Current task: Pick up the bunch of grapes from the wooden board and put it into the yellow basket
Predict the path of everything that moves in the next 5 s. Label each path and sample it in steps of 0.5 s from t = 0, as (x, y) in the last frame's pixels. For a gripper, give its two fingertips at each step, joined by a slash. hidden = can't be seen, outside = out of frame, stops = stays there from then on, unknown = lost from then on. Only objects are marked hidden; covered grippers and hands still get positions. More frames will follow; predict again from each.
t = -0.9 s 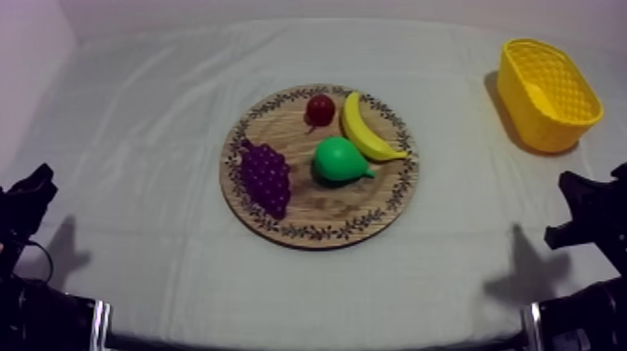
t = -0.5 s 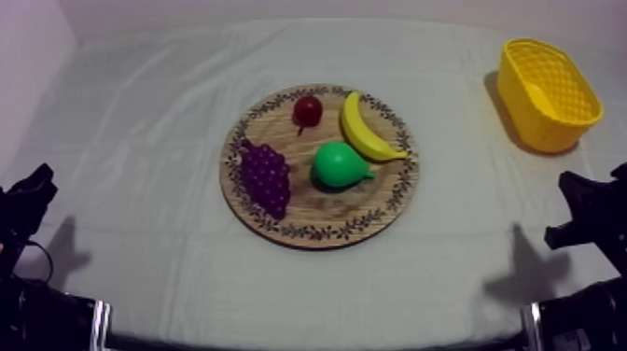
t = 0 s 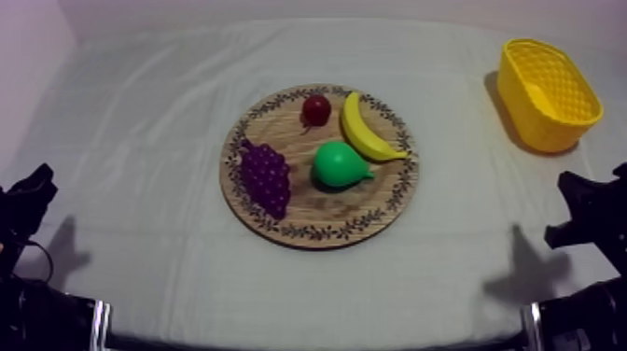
purple bunch of grapes: (265, 178) (265, 178) (265, 178) (265, 178) (265, 178) (265, 178) (265, 178) (265, 178) (265, 178) (265, 178) (277, 172)
right gripper: (559, 180)/(565, 173) (557, 169)/(563, 161) (550, 110)/(555, 102) (526, 29)/(528, 21) outside (282, 50)/(290, 51) (270, 82)/(288, 81) (237, 117)/(304, 109) (235, 157)/(305, 146) (242, 183)/(294, 173) (258, 174)/(296, 165)

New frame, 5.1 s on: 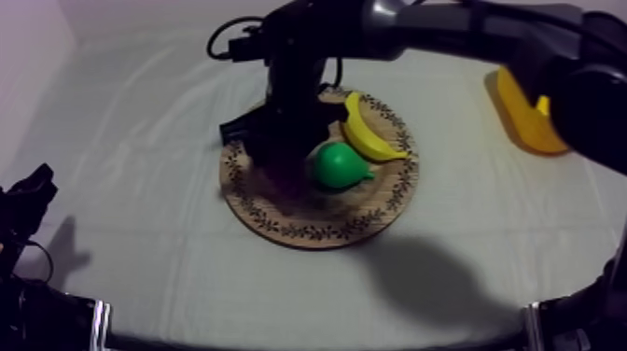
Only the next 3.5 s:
purple bunch of grapes: (280, 171) (378, 40) (511, 5) (563, 33) (551, 119) stops
right gripper: (262, 171)/(297, 162) (361, 42)/(393, 38) (498, 6)/(526, 4) (551, 33)/(577, 35) (547, 34)/(590, 55) (569, 18)/(579, 43) (579, 115)/(585, 102) (565, 171)/(571, 162)

